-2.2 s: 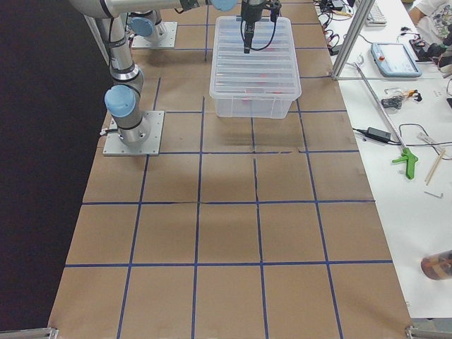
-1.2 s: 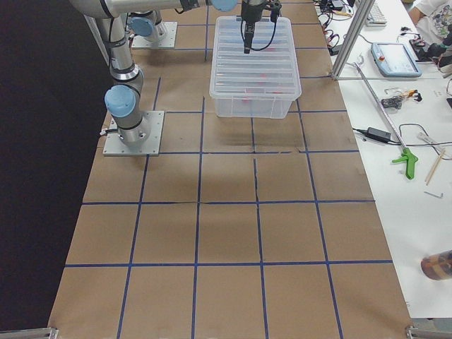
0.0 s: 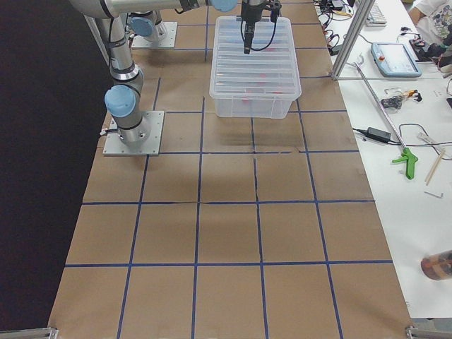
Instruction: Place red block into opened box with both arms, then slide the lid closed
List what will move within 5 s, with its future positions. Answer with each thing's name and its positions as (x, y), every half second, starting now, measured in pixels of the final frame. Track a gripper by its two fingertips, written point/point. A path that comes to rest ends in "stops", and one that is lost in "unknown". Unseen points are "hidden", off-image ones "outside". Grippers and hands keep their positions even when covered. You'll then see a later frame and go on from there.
clear plastic box lid: (255, 56) (255, 56) (255, 56) (255, 56) (255, 56) (255, 56) (255, 57) (255, 62) (255, 67) (256, 74) (256, 80)
robot's right gripper: (249, 39)/(247, 53) (249, 41)/(247, 55) (247, 52)/(246, 67) (250, 69)/(248, 85) (249, 82)/(248, 98) (248, 94)/(247, 109) (248, 96)/(249, 111) (249, 104)/(250, 119) (249, 111)/(249, 127) (249, 120)/(249, 137) (250, 128)/(249, 145)

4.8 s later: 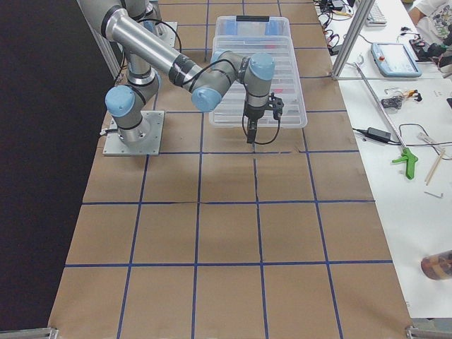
robot's left gripper: outside outside outside outside outside (255, 5)/(240, 6) (260, 14)/(245, 15) (261, 23)/(247, 23) (258, 28)/(245, 27) (256, 30)/(247, 29) (254, 22)/(249, 21)
robot's right gripper: (250, 126)/(250, 142) (250, 130)/(249, 147) (256, 123)/(254, 141) (263, 86)/(262, 102) (260, 51)/(260, 65) (254, 39)/(255, 53) (251, 38)/(252, 52) (248, 38)/(249, 51) stops

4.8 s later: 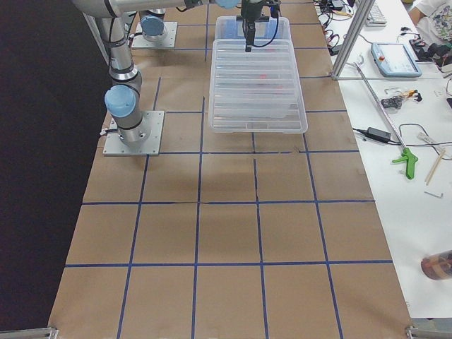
robot's left gripper: (254, 28)/(249, 27) (254, 6)/(248, 5) outside (256, 3)/(250, 2) (256, 21)/(250, 21) (253, 39)/(247, 39) (253, 48)/(245, 48) (259, 40)/(244, 40) (259, 19)/(243, 19) (257, 0)/(241, 2) outside
robot's right gripper: (247, 38)/(248, 52) (247, 38)/(248, 52) (248, 39)/(248, 53) (248, 39)/(248, 52) (248, 39)/(248, 52) (248, 39)/(248, 53) (248, 40)/(248, 53) (248, 40)/(248, 53) (253, 48)/(252, 63) (259, 80)/(259, 97) (259, 115)/(258, 134)

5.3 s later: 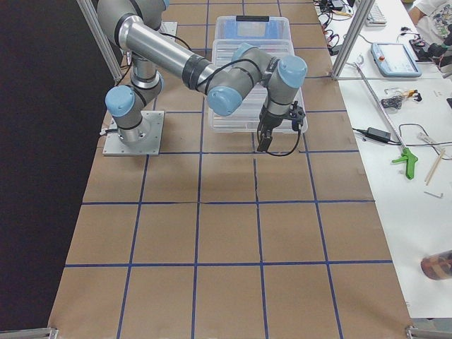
clear plastic box lid: (256, 83) (256, 83) (256, 83) (256, 82) (256, 76) (256, 69) (255, 64) (255, 60) (255, 57) stops
robot's right gripper: (261, 131)/(259, 150) (256, 142)/(254, 160) (249, 139)/(246, 157) (250, 134)/(248, 152) (250, 127)/(249, 145) (248, 118)/(248, 135) (248, 110)/(249, 126) (249, 103)/(250, 119) (249, 100)/(250, 116) (255, 92)/(257, 109) (260, 57)/(262, 72)

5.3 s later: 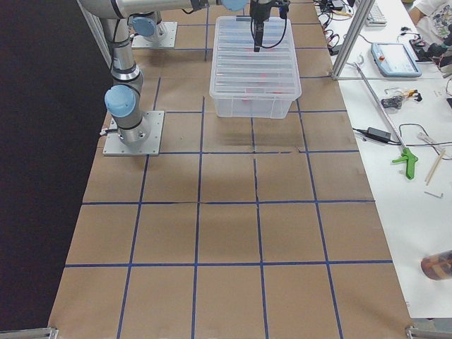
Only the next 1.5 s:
robot's right gripper: (256, 37)/(256, 51) (251, 38)/(250, 52) (247, 38)/(246, 52) (245, 38)/(244, 52)

